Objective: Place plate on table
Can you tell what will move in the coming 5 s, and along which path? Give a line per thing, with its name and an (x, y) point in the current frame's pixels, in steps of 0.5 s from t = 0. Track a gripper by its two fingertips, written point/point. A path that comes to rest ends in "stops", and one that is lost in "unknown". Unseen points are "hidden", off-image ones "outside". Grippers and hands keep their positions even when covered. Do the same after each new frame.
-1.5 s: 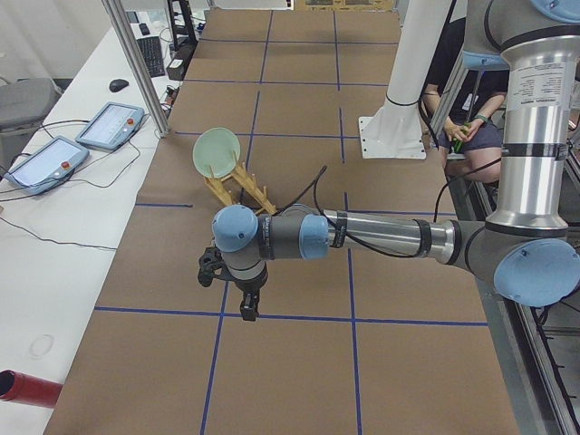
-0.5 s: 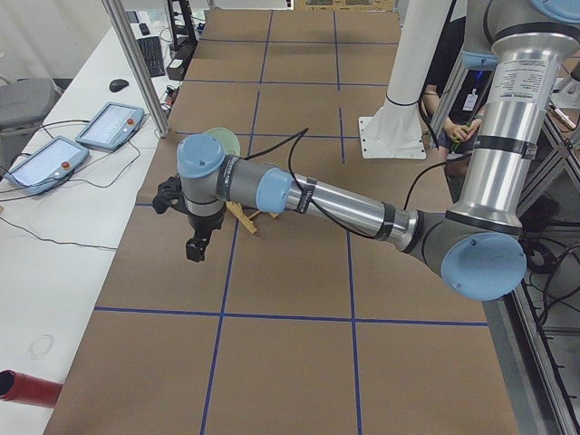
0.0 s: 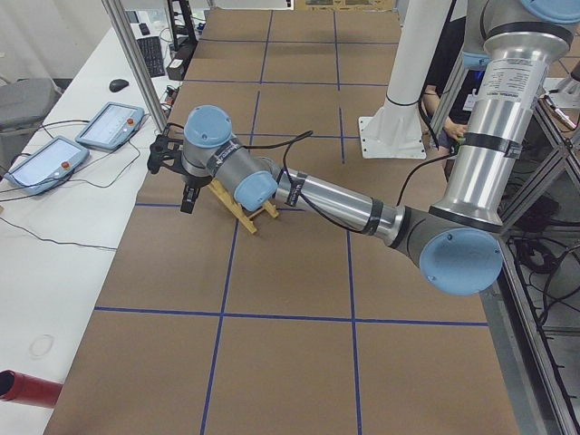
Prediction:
pale green plate: hidden hidden (217, 152) (217, 152) (217, 152) (217, 152) (215, 152) (215, 150) (217, 143) (218, 130) (220, 116)
black robot gripper: (185, 213)/(189, 209) (199, 188)/(203, 184) (212, 163)/(216, 158) (219, 152)/(222, 146) (221, 150)/(224, 143) (222, 149)/(225, 142) (223, 146)/(225, 142) (224, 144)/(225, 141) (225, 139)/(226, 136) (224, 121)/(226, 118) (223, 103)/(225, 100)

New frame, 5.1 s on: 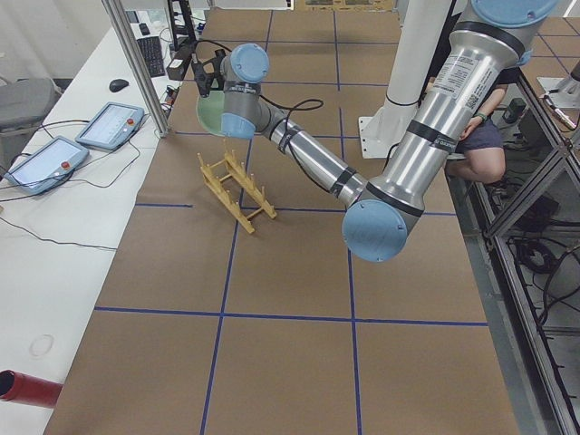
pale green plate: (220, 112) (243, 114) (266, 116) (284, 124) (289, 147) (290, 156) stops
black robot gripper: (223, 98)/(225, 95) (246, 97)/(248, 95) (269, 97)/(270, 94) (288, 104)/(289, 101) (296, 131)/(297, 129) (299, 140)/(300, 140) (296, 136)/(299, 137) (281, 148)/(284, 150) (255, 189)/(260, 188) (230, 230)/(235, 227) (224, 272)/(230, 268)

